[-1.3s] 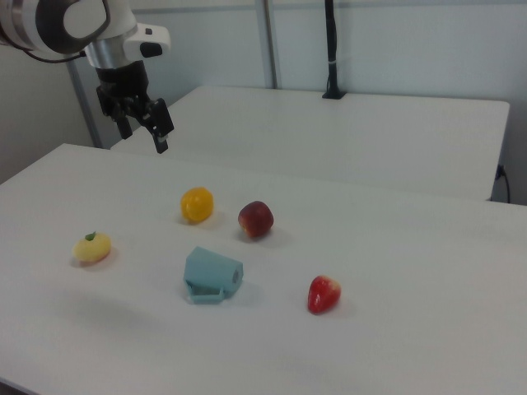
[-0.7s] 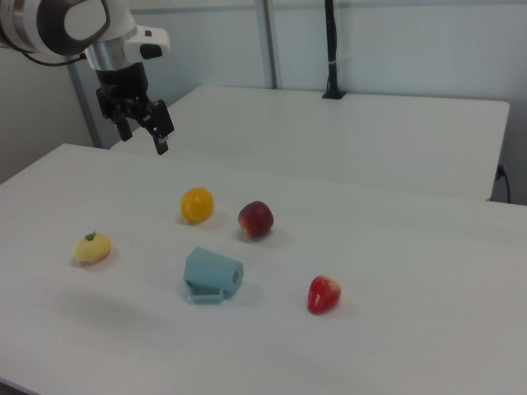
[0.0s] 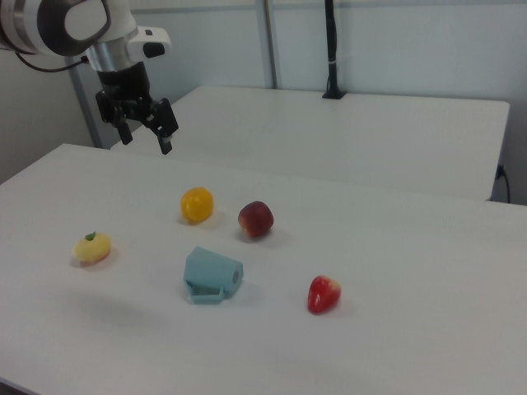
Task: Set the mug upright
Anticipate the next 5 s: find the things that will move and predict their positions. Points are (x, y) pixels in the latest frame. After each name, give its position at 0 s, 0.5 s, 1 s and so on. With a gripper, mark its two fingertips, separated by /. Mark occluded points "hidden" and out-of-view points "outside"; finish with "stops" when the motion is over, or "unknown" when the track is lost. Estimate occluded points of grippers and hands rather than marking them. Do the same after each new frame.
light blue mug: (212, 274) (212, 274) (212, 274) (212, 274) (213, 274) (213, 274) (214, 274) (204, 264) (191, 249) (177, 234) (188, 231)
gripper: (168, 151)/(132, 143) (183, 165)/(143, 165) (185, 183)/(149, 190) (189, 215)/(162, 224) (206, 241)/(184, 253) (221, 255)/(201, 271) (224, 260)/(217, 266) (219, 260)/(217, 261) (196, 249)/(194, 250) (183, 241)/(180, 241) (215, 228)/(212, 228)

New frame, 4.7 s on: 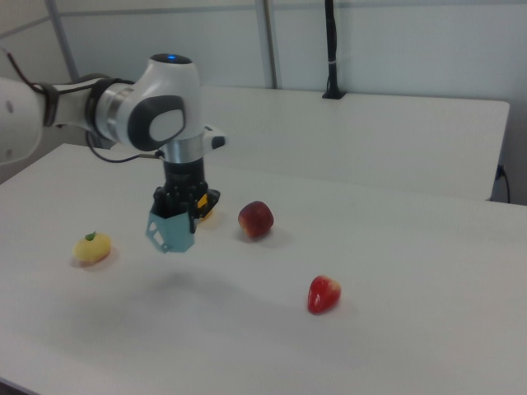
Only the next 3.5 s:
light blue mug: (172, 229) (197, 232) (196, 240) stops
gripper: (195, 232)/(192, 232) (220, 234)/(217, 234) (218, 241)/(215, 241) (227, 236)/(201, 239) (221, 187)/(181, 190) (164, 145)/(126, 138) (136, 144)/(99, 134) (154, 145)/(115, 138)

